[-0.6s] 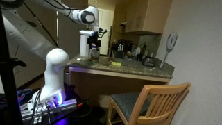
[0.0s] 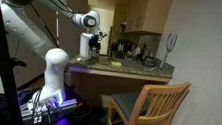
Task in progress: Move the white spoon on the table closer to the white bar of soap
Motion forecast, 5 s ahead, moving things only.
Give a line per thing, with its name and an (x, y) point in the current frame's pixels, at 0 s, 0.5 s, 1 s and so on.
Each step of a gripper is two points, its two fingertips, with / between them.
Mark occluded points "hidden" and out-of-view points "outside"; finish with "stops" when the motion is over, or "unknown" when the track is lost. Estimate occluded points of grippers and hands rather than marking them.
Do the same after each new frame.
white plastic spoon: (108, 62) (108, 62) (108, 62) (108, 62) (108, 62) (108, 62) (108, 63) (108, 63) (108, 63) (107, 59) (103, 52)
black robot gripper: (91, 51)/(97, 52) (94, 54)/(99, 56) (97, 57)/(102, 59) (100, 59)/(104, 61) (102, 61)/(106, 62) (104, 62)/(108, 64) (105, 62)/(108, 64) (107, 63)/(108, 64) (107, 63)/(108, 63) (106, 59)/(107, 59) (102, 52)/(103, 53)

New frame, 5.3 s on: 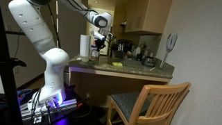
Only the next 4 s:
white plastic spoon: (98, 51) (96, 52) (87, 51) (84, 53) (83, 55) (83, 57) (84, 59) (84, 60) (84, 61)
black robot gripper: (97, 51)/(98, 51) (96, 52)/(97, 52) (87, 51)/(88, 52) (84, 53)/(85, 53) (83, 55)/(84, 55) (82, 57)/(83, 57) (83, 58)/(84, 59) (82, 59)/(85, 60) (80, 59)/(86, 60)

